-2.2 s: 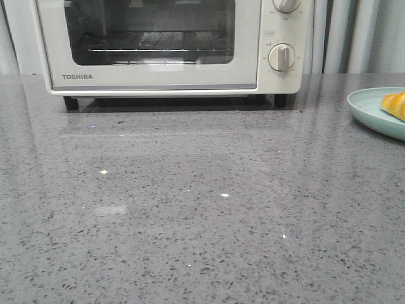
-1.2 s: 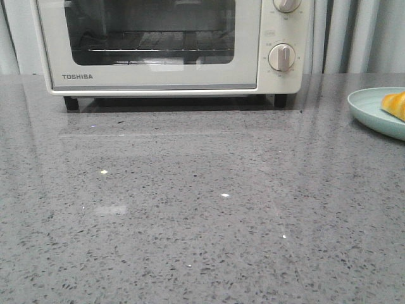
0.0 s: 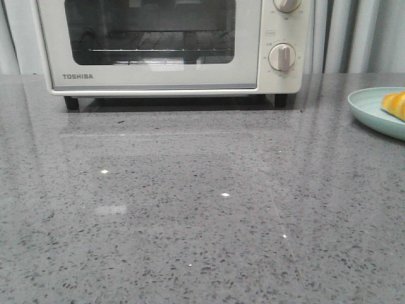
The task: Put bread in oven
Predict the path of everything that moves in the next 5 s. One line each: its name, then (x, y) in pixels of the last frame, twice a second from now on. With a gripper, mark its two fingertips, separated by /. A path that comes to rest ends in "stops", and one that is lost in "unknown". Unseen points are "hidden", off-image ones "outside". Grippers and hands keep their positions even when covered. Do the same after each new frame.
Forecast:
toaster oven door with glass window: (149, 42) (149, 42) (149, 42) (149, 42) (149, 42) (149, 42) (149, 42) (149, 42) (149, 42) (148, 41) (144, 96)

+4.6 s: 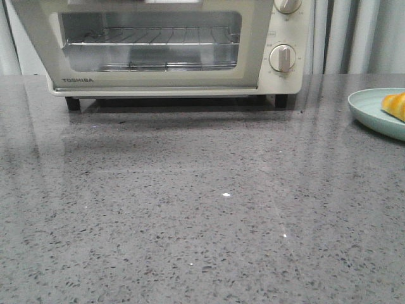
toaster oven door with glass window: (147, 41) (143, 110) (142, 117) stops
golden croissant bread: (397, 105) (397, 105) (397, 105) (397, 105) (397, 105) (397, 104) (396, 103) (396, 103) hidden hidden (163, 30)
left gripper: outside (117, 141)/(128, 129) (103, 82)/(112, 72) outside outside outside outside outside outside outside outside

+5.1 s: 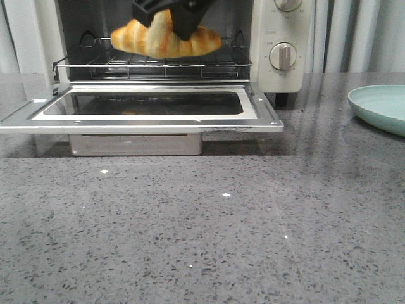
golden croissant bread: (165, 37) (157, 42) (156, 22) (160, 17) (163, 37) stops
right gripper: (184, 39)/(177, 29) (177, 43)/(171, 34) (173, 27)/(168, 17) (171, 19)/(175, 8) (154, 36)/(195, 15) outside outside outside outside outside outside

